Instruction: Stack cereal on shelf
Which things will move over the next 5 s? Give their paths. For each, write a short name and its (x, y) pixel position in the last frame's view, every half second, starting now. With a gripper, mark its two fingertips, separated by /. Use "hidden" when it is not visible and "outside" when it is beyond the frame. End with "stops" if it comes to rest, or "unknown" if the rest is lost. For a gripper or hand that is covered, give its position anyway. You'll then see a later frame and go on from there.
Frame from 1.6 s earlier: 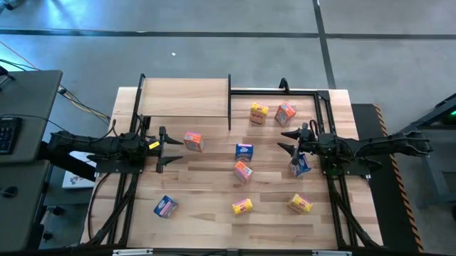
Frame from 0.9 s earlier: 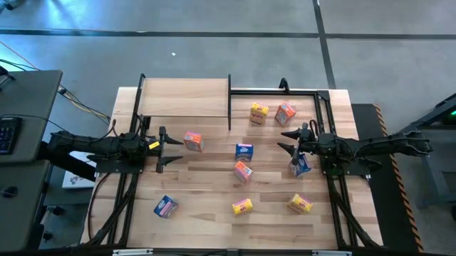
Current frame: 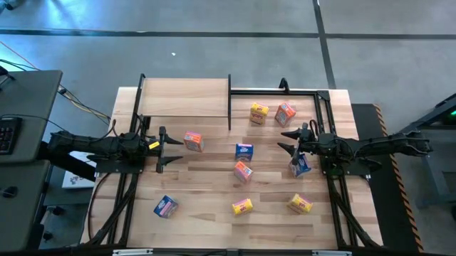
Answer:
robot's right gripper: (277, 143)/(280, 134) (277, 143)/(280, 134) (277, 139)/(281, 126) (278, 121)/(286, 107) (269, 106)/(279, 94) (258, 105)/(267, 93) (258, 112)/(266, 100) (259, 116)/(266, 105) (260, 115)/(265, 107) stops

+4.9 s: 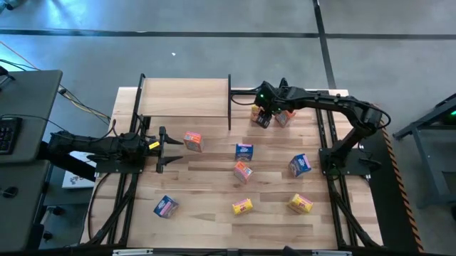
yellow Corn Pops cereal box: (259, 114) (255, 107) (249, 84) (236, 60) (220, 64) (217, 77) (221, 82) stops
robot's right gripper: (261, 115)/(264, 109) (258, 107)/(261, 101) (254, 86)/(258, 79) (242, 65)/(246, 57) (227, 67)/(230, 58) (223, 81)/(225, 74) (228, 86)/(230, 78) stops

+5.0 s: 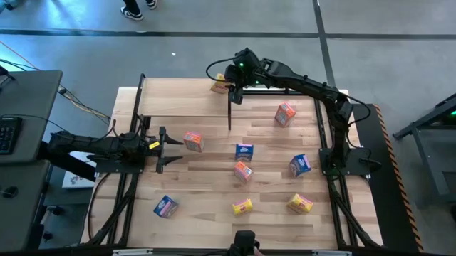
robot's right gripper: (226, 87)/(228, 79) (225, 87)/(228, 78) (225, 84)/(228, 75) (225, 86)/(228, 75) (231, 91)/(235, 81) (224, 93)/(228, 83) (225, 96)/(229, 86) (219, 104)/(222, 94) (214, 105)/(218, 95) (213, 104)/(216, 94) (211, 102)/(215, 92)

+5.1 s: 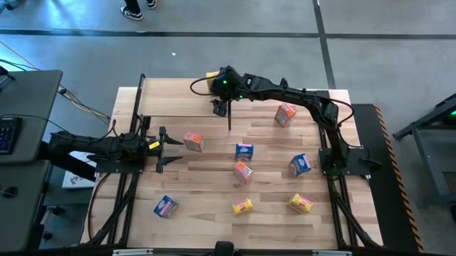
robot's right gripper: (211, 102)/(214, 92) (209, 102)/(213, 93) (206, 101)/(211, 91) (206, 102)/(210, 92) (214, 108)/(217, 98) (228, 111)/(231, 100) (258, 119)/(261, 107) (277, 130)/(279, 119) (285, 140)/(285, 129) stops

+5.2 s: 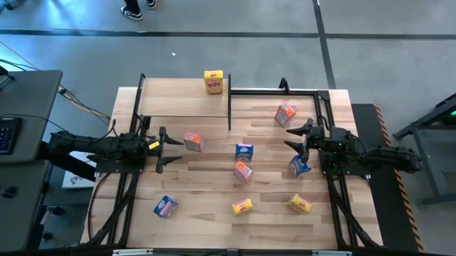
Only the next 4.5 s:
robot's left gripper: (184, 145)/(183, 158) (184, 145)/(183, 158) (184, 145)/(183, 158) (184, 145)/(183, 158) (184, 144)/(183, 156) (180, 137)/(180, 150) (181, 131)/(182, 144) (190, 131)/(190, 144) (195, 130)/(196, 144) (197, 129)/(198, 143)

